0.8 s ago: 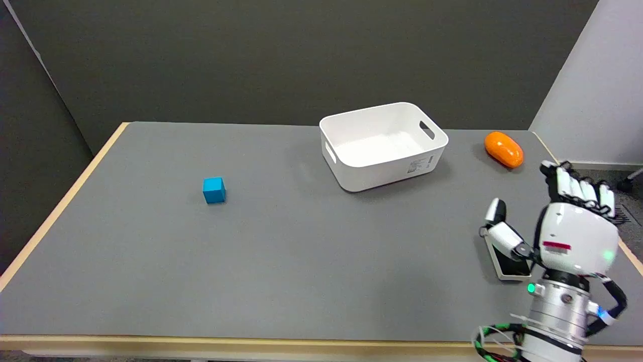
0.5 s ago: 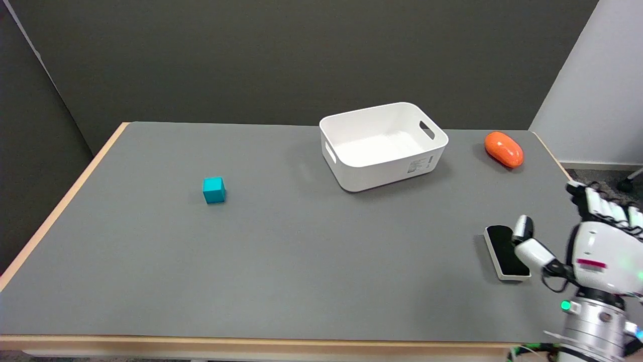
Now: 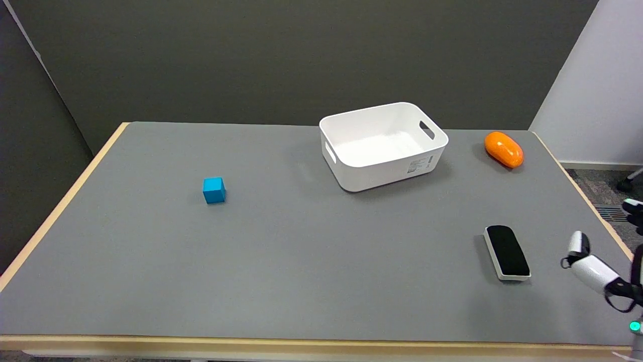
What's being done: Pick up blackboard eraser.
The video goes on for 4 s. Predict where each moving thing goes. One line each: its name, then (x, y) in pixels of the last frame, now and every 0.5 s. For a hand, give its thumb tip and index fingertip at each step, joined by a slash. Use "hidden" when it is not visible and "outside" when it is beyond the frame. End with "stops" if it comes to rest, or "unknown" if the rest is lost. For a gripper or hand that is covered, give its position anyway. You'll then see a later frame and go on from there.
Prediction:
white five-fingered robot hand: (580, 233)/(625, 204) (573, 224)/(615, 193) (548, 217)/(586, 185) (521, 222)/(556, 187) (507, 230)/(541, 195) (497, 235)/(531, 202) (487, 240)/(520, 209) (486, 247)/(515, 220) (481, 248)/(508, 225)

